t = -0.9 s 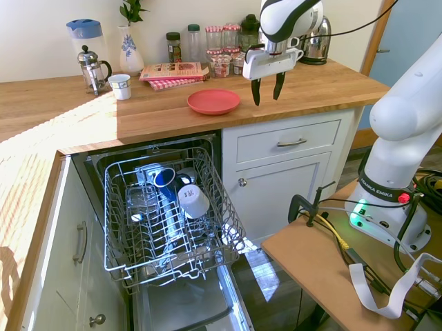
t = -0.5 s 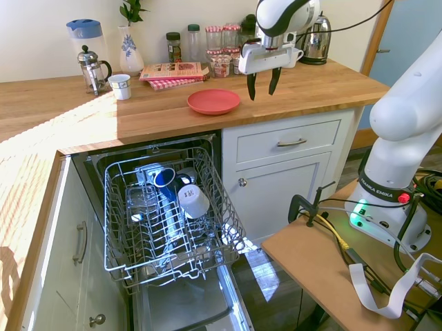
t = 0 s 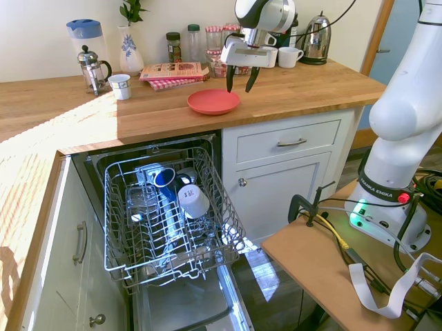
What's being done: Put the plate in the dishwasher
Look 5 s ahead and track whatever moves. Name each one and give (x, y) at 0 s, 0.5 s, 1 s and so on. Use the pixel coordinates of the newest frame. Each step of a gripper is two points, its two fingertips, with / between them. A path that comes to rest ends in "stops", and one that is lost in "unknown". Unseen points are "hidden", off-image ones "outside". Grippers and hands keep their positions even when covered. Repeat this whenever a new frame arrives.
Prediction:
red plate: (213, 101) (210, 102) (209, 103) (204, 104) (201, 105) (199, 105) (186, 81) (146, 93) (136, 161) (153, 193) (161, 219)
robot gripper: (229, 92)/(247, 92) (217, 96)/(236, 95) (213, 99)/(233, 97) (215, 101)/(227, 99) (219, 103)/(224, 99) (217, 101)/(221, 98) (203, 68)/(206, 66) (157, 67)/(159, 64) (133, 132)/(138, 130) (141, 178)/(146, 175) (145, 209)/(149, 206)

